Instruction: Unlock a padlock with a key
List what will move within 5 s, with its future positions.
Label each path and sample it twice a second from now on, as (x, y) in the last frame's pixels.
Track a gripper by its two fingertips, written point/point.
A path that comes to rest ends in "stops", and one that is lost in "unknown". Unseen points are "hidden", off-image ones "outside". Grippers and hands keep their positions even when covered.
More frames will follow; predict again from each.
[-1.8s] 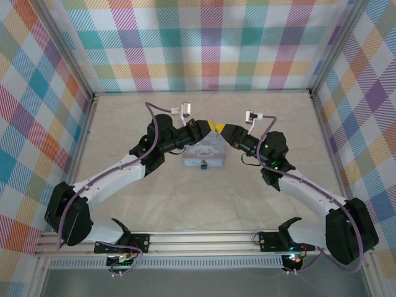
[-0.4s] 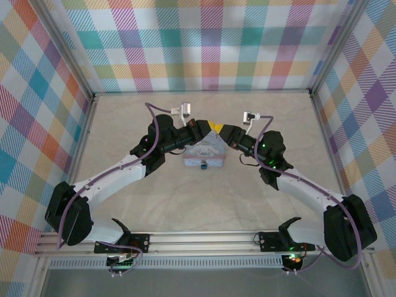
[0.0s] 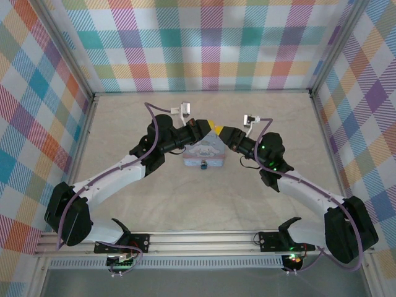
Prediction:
light blue tin box: (204, 149) (204, 149) (204, 149) (204, 149) (204, 149) (204, 149) (204, 149) (206, 150) (212, 150) stops
small silver key: (215, 129) (215, 129) (215, 129) (216, 129) (217, 130) (226, 138) (233, 149) (236, 152) hidden hidden hidden
robot's left gripper: (214, 123)/(214, 122) (214, 122)/(214, 122) (214, 122)/(214, 122) (215, 122)/(215, 122) (214, 122)/(215, 121) (184, 134)/(197, 128) (175, 152)/(193, 146) (188, 136)/(204, 130) (192, 138)/(209, 134) (189, 158)/(205, 158) (199, 164)/(214, 169)
robot's right gripper: (217, 126)/(220, 128) (217, 126)/(220, 128) (217, 125)/(219, 127) (218, 125)/(219, 126) (218, 125)/(219, 125) (230, 133)/(230, 133) (237, 149)/(237, 149) (239, 153)/(239, 153) (239, 145)/(239, 145) (234, 122)/(234, 122) (228, 122)/(228, 122)

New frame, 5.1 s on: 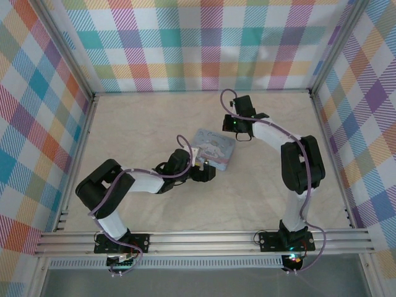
light blue tin box: (212, 149) (212, 149) (214, 149) (217, 150) (221, 151) (223, 150) (223, 150) (222, 149) (219, 148) (215, 148) (213, 147)
small blue padlock: (206, 165) (207, 165) (210, 164) (213, 165) (218, 166) (220, 166) (220, 166) (220, 165) (218, 164) (213, 163) (210, 162)
robot's left gripper: (200, 163)/(216, 168) (207, 162)/(220, 169) (213, 165)/(222, 171) (219, 164)/(227, 169) (222, 168)/(228, 171) (224, 166)/(230, 169) (223, 166)/(229, 169) (223, 166)/(229, 169) (226, 165)/(232, 168) (216, 162)/(223, 164) (214, 161)/(221, 162)
robot's right gripper: (228, 123)/(228, 123) (222, 129)/(222, 129) (221, 130)/(221, 130) (220, 127)/(221, 127) (220, 128)/(220, 128) (220, 128)/(220, 128) (236, 120)/(237, 120) (249, 139)/(249, 139) (244, 137)/(244, 137) (240, 139)/(240, 139) (239, 139)/(239, 139)

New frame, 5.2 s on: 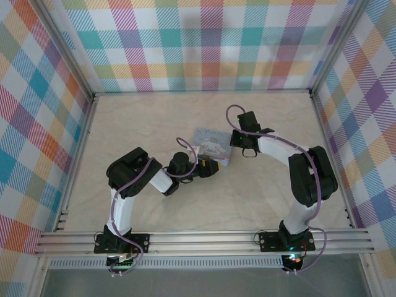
light blue tin box: (212, 147) (206, 144) (205, 143) (206, 142) (206, 140) (205, 139) (204, 137) (210, 143) (211, 142) (213, 141) (214, 140)
small blue padlock: (209, 161) (206, 158) (204, 158) (204, 156) (205, 154) (205, 153) (204, 152) (208, 157) (210, 156) (213, 155) (215, 153)
robot's left gripper: (214, 161)/(221, 162) (211, 158)/(217, 158) (207, 157)/(211, 157) (208, 157)/(209, 157) (208, 156)/(209, 156) (208, 156)/(209, 156) (208, 155)/(208, 155) (210, 159)/(211, 159) (210, 160)/(211, 160) (216, 155)/(216, 154) (216, 154)/(217, 153)
robot's right gripper: (238, 138)/(238, 138) (232, 133)/(232, 133) (231, 136)/(232, 136) (232, 135)/(232, 136) (231, 132)/(231, 132) (230, 130)/(230, 130) (228, 128)/(228, 128) (237, 136)/(237, 136) (235, 148)/(235, 148) (236, 159)/(236, 159) (236, 156)/(237, 156)

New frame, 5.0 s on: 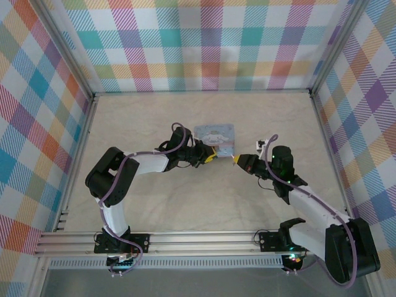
small silver key: (233, 157) (235, 155) (234, 160) (228, 166) (222, 164) (220, 161) (218, 158) (218, 157) stops
robot's right gripper: (236, 156)/(237, 156) (239, 151)/(239, 151) (238, 155)/(238, 155) (229, 165)/(229, 165) (224, 162)/(224, 162) (221, 159)/(221, 159) (220, 157)/(220, 157) (220, 156)/(220, 156) (220, 154)/(220, 154) stops

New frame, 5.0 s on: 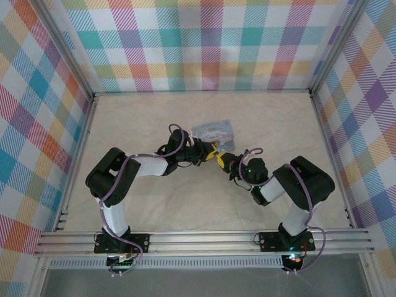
light blue tin box: (213, 137) (209, 134) (208, 133) (208, 132) (212, 137) (215, 140) (216, 141) (215, 141) (213, 140) (212, 143) (211, 146)
small blue padlock: (217, 150) (213, 146) (212, 145) (212, 145) (215, 148) (218, 150) (218, 151) (218, 151) (216, 151) (214, 155) (212, 161)
small silver key: (217, 154) (213, 150) (213, 148) (213, 146) (217, 147) (220, 149) (221, 154) (218, 155) (216, 155) (218, 157) (226, 159)
robot's left gripper: (217, 149)/(218, 148) (215, 146)/(215, 145) (214, 144)/(214, 143) (214, 143)/(215, 142) (215, 144)/(216, 144) (219, 149)/(219, 149) (219, 150)/(219, 149) (219, 151)/(219, 150) (217, 150)/(218, 149) (214, 155)/(215, 154) (212, 159)/(212, 159)
robot's right gripper: (221, 153)/(221, 153) (217, 148)/(217, 148) (217, 147)/(217, 147) (217, 144)/(216, 146) (218, 146)/(217, 152) (223, 145)/(223, 152) (224, 154)/(226, 158) (220, 154)/(220, 155) (219, 154)/(219, 154) (221, 154)/(223, 158) (227, 158)/(233, 160)

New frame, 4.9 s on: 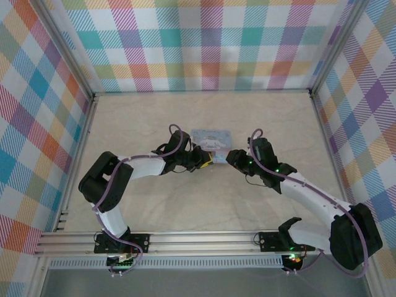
robot's left gripper: (212, 159)/(213, 159) (211, 160)/(212, 159) (212, 159)/(212, 158) (212, 159)/(213, 158) (212, 158)/(213, 158) (208, 163)/(210, 161) (201, 166)/(207, 162) (186, 153)/(193, 149) (185, 143)/(193, 139) (186, 144)/(194, 140) (188, 144)/(195, 141)
robot's right gripper: (228, 155)/(233, 158) (214, 165)/(224, 164) (209, 166)/(219, 164) (209, 166)/(217, 164) (213, 165)/(213, 165) (210, 168)/(210, 168) (211, 171)/(211, 171) (212, 171)/(212, 171) (214, 169)/(215, 169) stops

